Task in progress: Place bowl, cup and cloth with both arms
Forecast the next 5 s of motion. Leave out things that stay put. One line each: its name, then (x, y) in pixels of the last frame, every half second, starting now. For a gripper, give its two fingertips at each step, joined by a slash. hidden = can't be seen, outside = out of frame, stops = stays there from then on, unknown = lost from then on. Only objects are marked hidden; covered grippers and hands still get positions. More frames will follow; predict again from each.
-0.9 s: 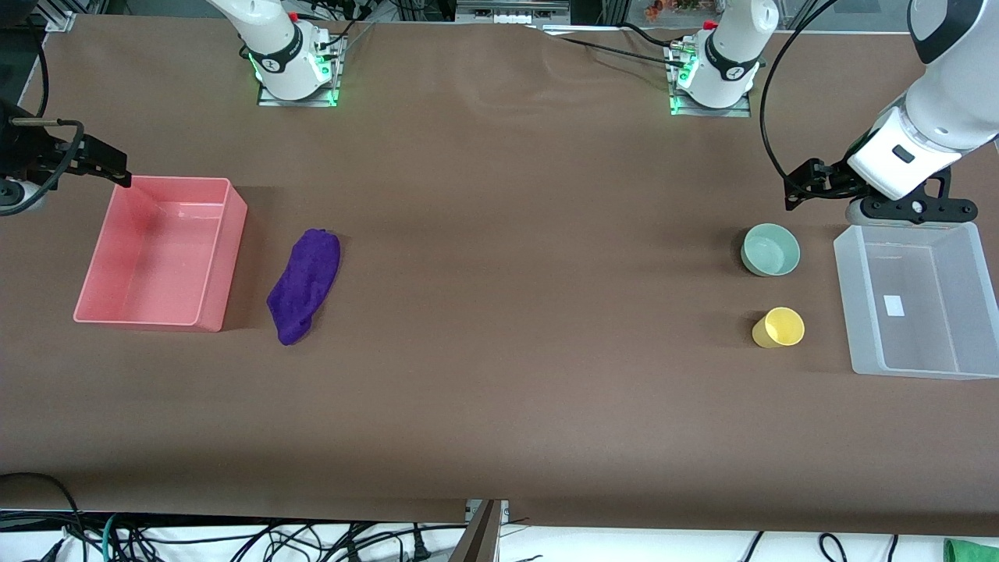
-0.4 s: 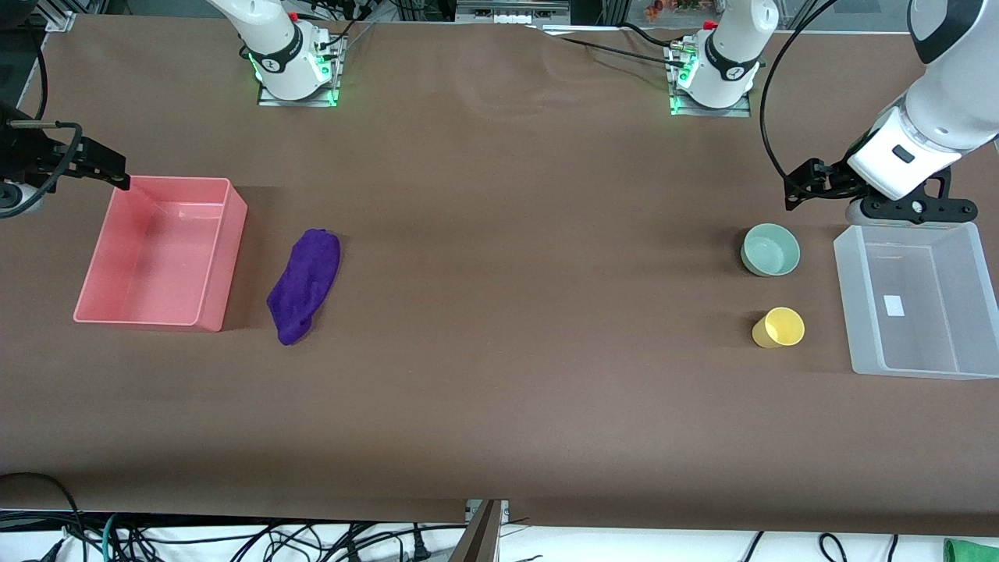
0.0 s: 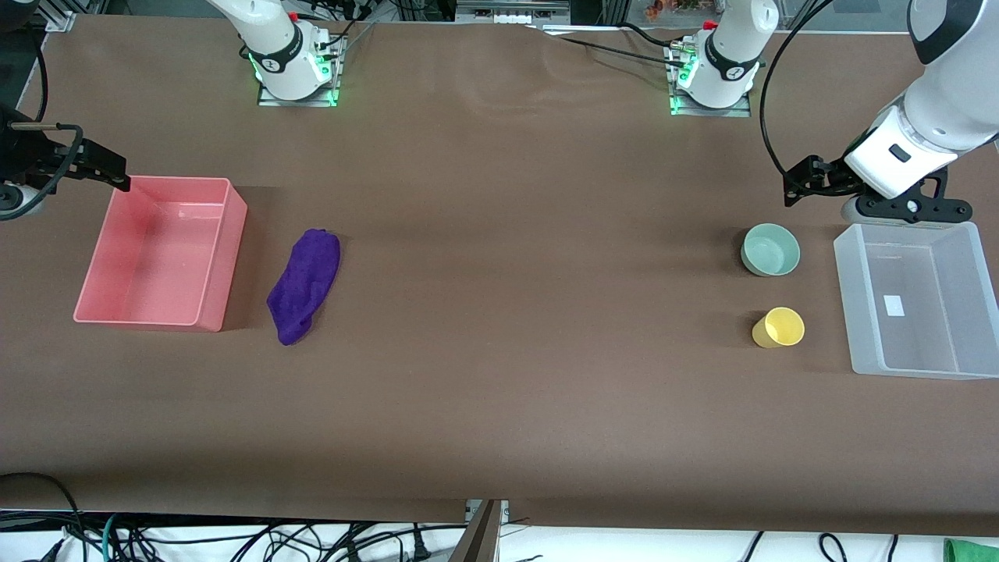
purple cloth: (304, 284) (304, 284) (304, 284) (304, 284) (304, 284) (305, 284) (309, 284) (298, 281) (193, 247) (148, 236) (171, 249)
green bowl: (770, 250) (770, 250) (770, 250) (770, 250) (770, 250) (768, 250) (775, 251) (853, 251) (883, 281) (900, 297) (902, 298)
robot's left gripper: (789, 200)/(848, 204) (787, 196)/(846, 205) (791, 207)/(843, 225) (765, 235)/(805, 260) (764, 254)/(796, 281) (766, 268)/(777, 278) (786, 270)/(787, 271) (887, 273)/(888, 274) (932, 304)/(933, 305) (916, 312)/(923, 317) (936, 299)/(972, 326)
robot's right gripper: (58, 188)/(125, 185) (58, 188)/(125, 185) (85, 204)/(148, 201) (169, 260)/(221, 253) (256, 299)/(300, 295) (279, 293)/(318, 289) (300, 288)/(315, 287) (292, 284)/(296, 284) (174, 246)/(178, 246) (128, 234)/(132, 233) (144, 234)/(157, 232)

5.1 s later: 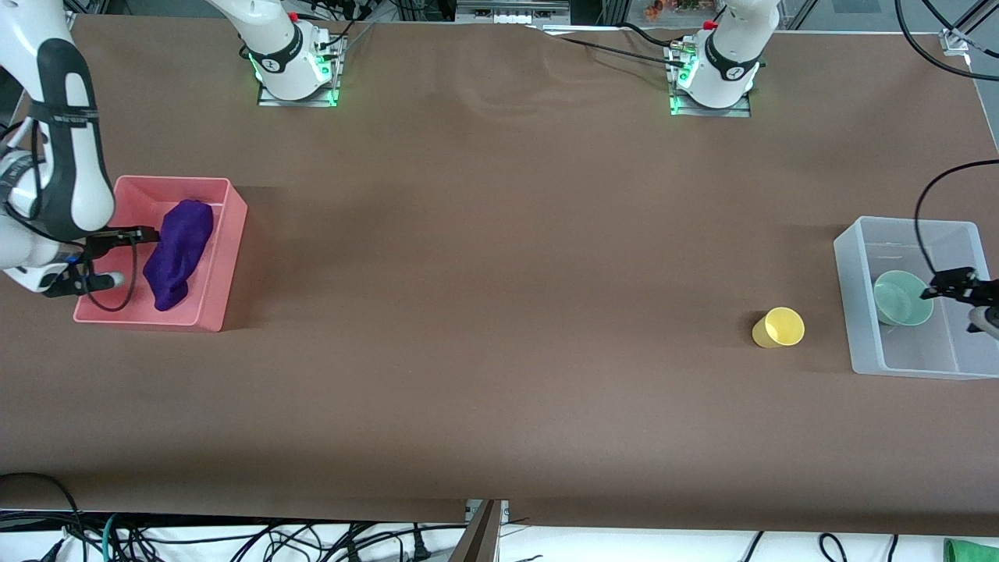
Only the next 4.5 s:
yellow cup: (779, 328) (779, 328) (779, 328) (801, 319) (859, 297) (910, 287) stops
robot's left gripper: (924, 295)/(967, 325) (800, 319)/(842, 332) (787, 332)/(804, 336) (800, 325)/(801, 325) (918, 295)/(920, 296) (949, 295)/(950, 296) (923, 289)/(947, 301) (878, 263)/(930, 287) (795, 229)/(853, 247) (797, 199)/(861, 210)
robot's right gripper: (134, 240)/(156, 236) (117, 240)/(165, 225) (118, 212)/(174, 196) (75, 221)/(138, 208) (71, 221)/(136, 208) (77, 212)/(142, 203) (75, 206)/(139, 198) stops

